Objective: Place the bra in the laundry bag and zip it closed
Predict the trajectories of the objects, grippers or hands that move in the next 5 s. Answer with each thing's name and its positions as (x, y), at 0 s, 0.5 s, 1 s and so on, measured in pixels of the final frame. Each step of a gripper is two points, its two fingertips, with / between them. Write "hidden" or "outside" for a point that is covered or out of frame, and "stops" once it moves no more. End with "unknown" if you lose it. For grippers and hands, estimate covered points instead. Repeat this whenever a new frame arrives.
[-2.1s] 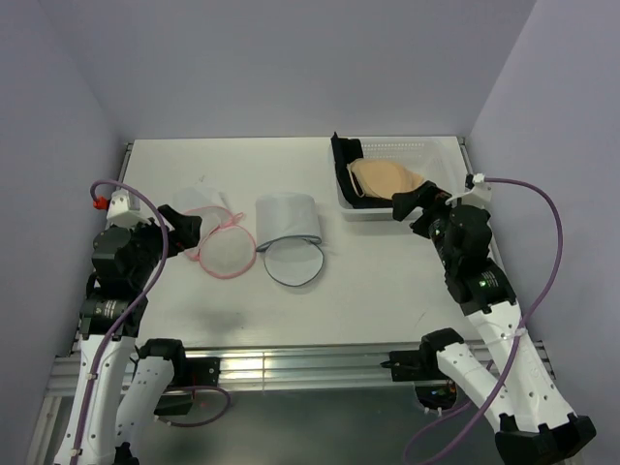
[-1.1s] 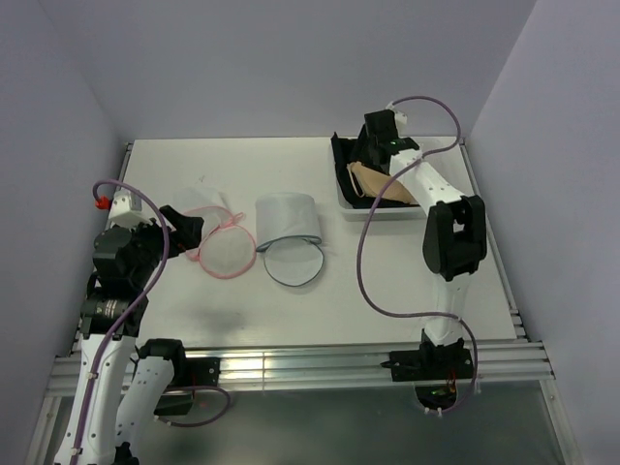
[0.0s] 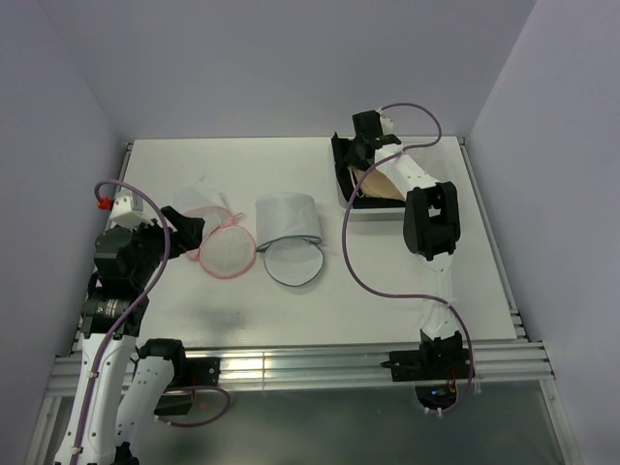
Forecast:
beige bra: (384, 181) (388, 181) (385, 178) (399, 201) (401, 234) (361, 247) (331, 262) (335, 283) (333, 286) stops
robot's left gripper: (171, 228)/(201, 220) (171, 228)/(201, 220) (171, 229)/(201, 220) (171, 229)/(202, 220) (171, 229)/(202, 220) (171, 229)/(202, 220) (172, 229)/(202, 220) (194, 237)/(218, 228) (221, 257)/(240, 249) (258, 273)/(281, 270) (290, 280)/(314, 281)
robot's right gripper: (350, 163)/(359, 167) (359, 167)/(359, 167) (385, 132)/(385, 132) (423, 131)/(423, 131) (405, 172)/(405, 172) (344, 197)/(344, 197) (362, 233)/(362, 233) (354, 269)/(354, 269) (324, 305)/(324, 305) (314, 295)/(338, 291) (346, 301)/(371, 307)

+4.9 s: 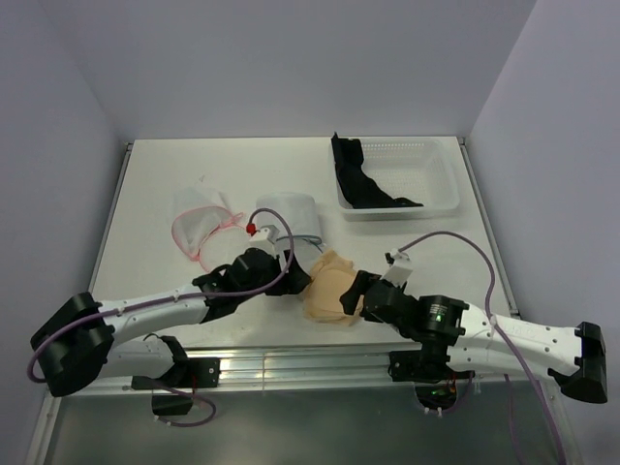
beige bra: (333, 288) (334, 289) (331, 293) (336, 293) (343, 291) (354, 276) (362, 270) (364, 268) (353, 267) (328, 272) (312, 280)
grey-trimmed mesh laundry bag: (290, 236) (290, 236) (290, 236) (290, 236) (290, 236) (290, 236) (290, 236) (288, 232) (292, 227) (289, 239) (292, 256)
robot's left gripper: (286, 278)/(310, 278) (302, 287)/(320, 288) (311, 295)/(318, 295) (314, 296)/(319, 296) (308, 280)/(324, 281) (263, 256)/(284, 255) (252, 245)/(278, 248) (253, 236)/(270, 238) (267, 227)/(267, 227) (275, 233)/(275, 233) (285, 256)/(285, 256)
robot's right gripper: (342, 297)/(368, 302) (346, 302)/(369, 313) (335, 296)/(354, 308) (340, 298)/(344, 301) (354, 297)/(354, 297) (361, 281)/(362, 282) (369, 273)/(369, 274) (373, 270)/(373, 270) (363, 269)/(363, 270) (339, 271)/(340, 272) (319, 280)/(320, 280)

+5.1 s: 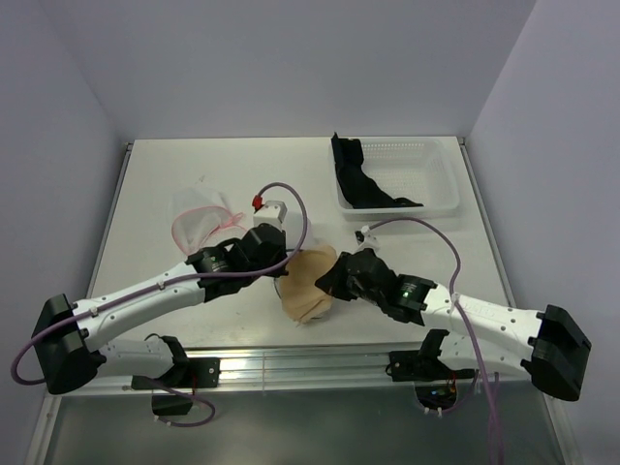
beige bra: (309, 282) (313, 284) (314, 277) (303, 276) (297, 278) (291, 279) (289, 280) (289, 279) (289, 277) (294, 262) (291, 269)
grey-trimmed mesh laundry bag: (294, 260) (299, 268) (294, 274) (293, 279) (290, 281) (287, 284) (286, 285) (285, 284) (285, 282) (291, 265) (291, 267)
robot's left gripper: (287, 258)/(287, 258) (292, 276)/(292, 276) (296, 298)/(296, 298) (310, 297)/(310, 297) (306, 284)/(306, 284) (291, 280)/(291, 280) (290, 281)/(290, 281) (291, 281)/(291, 281) (290, 281)/(290, 281) (281, 274)/(281, 274) (277, 272)/(277, 272)
robot's right gripper: (318, 282)/(318, 282) (320, 279)/(320, 280) (316, 268)/(317, 269) (301, 270)/(301, 270) (292, 282)/(293, 282) (288, 278)/(304, 280) (308, 260)/(329, 263) (327, 276)/(346, 281) (327, 277)/(327, 277) (330, 235)/(330, 235) (330, 241)/(330, 241)

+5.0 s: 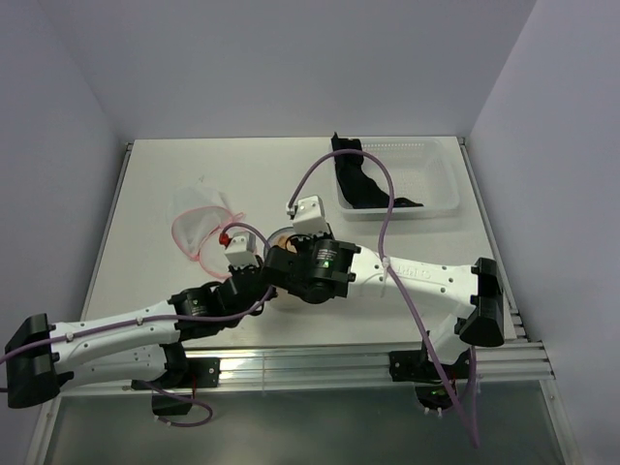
beige bra: (291, 269) (290, 274) (290, 277) (290, 277) (289, 277) (287, 277) (287, 278) (287, 279) (299, 277) (306, 276) (307, 276)
grey-trimmed mesh laundry bag: (291, 267) (290, 269) (291, 269) (290, 268) (289, 268) (287, 268) (286, 269) (285, 270) (297, 269) (304, 267) (305, 267)
robot's left gripper: (277, 272)/(277, 272) (275, 277)/(275, 277) (276, 275)/(276, 275) (272, 276)/(272, 276) (273, 279)/(273, 279) (273, 278)/(273, 278) (274, 278)/(274, 278) (274, 282)/(274, 282) (273, 283)/(277, 282) (300, 295)/(310, 299) (328, 283)/(339, 288)
robot's right gripper: (329, 241)/(329, 241) (288, 243)/(302, 241) (275, 247)/(291, 247) (302, 243)/(320, 246) (312, 261)/(327, 267) (313, 261)/(327, 268) (310, 257)/(320, 264) (313, 260)/(313, 260) (328, 260)/(328, 260) (334, 263)/(334, 263) (335, 265)/(335, 265)

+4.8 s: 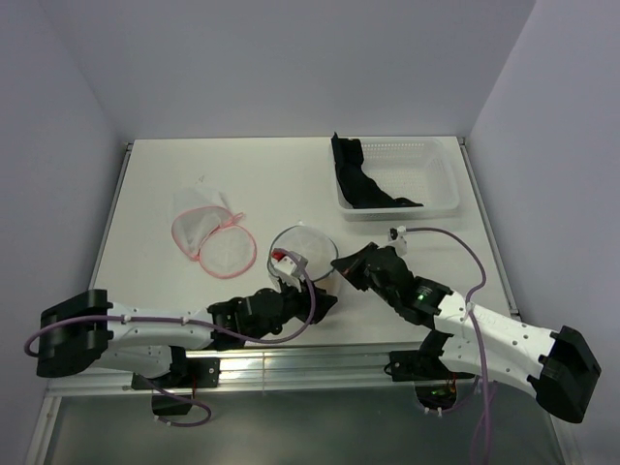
beige bra: (306, 276) (308, 275) (310, 274) (313, 273) (316, 272) (316, 272) (309, 271) (297, 269) (301, 271) (302, 271) (295, 263)
grey-trimmed mesh laundry bag: (304, 267) (306, 267) (308, 266) (311, 265) (314, 264) (313, 264) (306, 263) (292, 263) (297, 265) (299, 266) (291, 258)
robot's left gripper: (325, 290)/(336, 296) (333, 278)/(343, 284) (332, 276)/(342, 281) (326, 275)/(336, 278) (327, 274)/(332, 276) (319, 276)/(319, 276) (272, 275)/(272, 275) (295, 289)/(295, 289) (322, 284)/(322, 284) (316, 284)/(316, 284) (273, 282)/(273, 282)
robot's right gripper: (334, 262)/(334, 262) (336, 265)/(336, 265) (335, 264)/(335, 264) (334, 265)/(334, 265) (333, 265)/(333, 265) (335, 262)/(335, 262) (327, 241)/(327, 241) (317, 227)/(337, 233) (317, 265)/(335, 272) (318, 262)/(318, 262) (312, 240)/(313, 240)

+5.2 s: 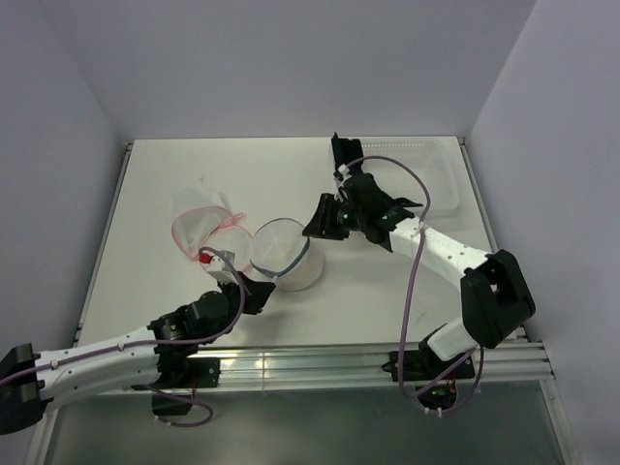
beige bra: (293, 261) (293, 262) (295, 263) (299, 257) (294, 251) (289, 242) (286, 210) (281, 166) (299, 180) stops
grey-trimmed mesh laundry bag: (288, 256) (289, 258) (292, 261) (294, 253) (288, 246) (283, 237) (280, 203) (276, 158) (296, 174) stops
robot's left gripper: (273, 284)/(273, 284) (303, 278)/(303, 278) (317, 276)/(317, 276) (306, 278)/(306, 278) (277, 279)/(277, 279) (268, 274)/(268, 274) (255, 269)/(270, 267) (245, 267)/(258, 264) (247, 271)/(261, 269) stops
robot's right gripper: (303, 233)/(312, 234) (308, 248)/(325, 249) (311, 263)/(323, 266) (312, 254)/(312, 254) (304, 241)/(304, 242) (298, 237)/(299, 237) (286, 188)/(286, 188) (277, 150)/(277, 150) (288, 179)/(301, 189) (310, 147)/(326, 157) (342, 144)/(358, 154)

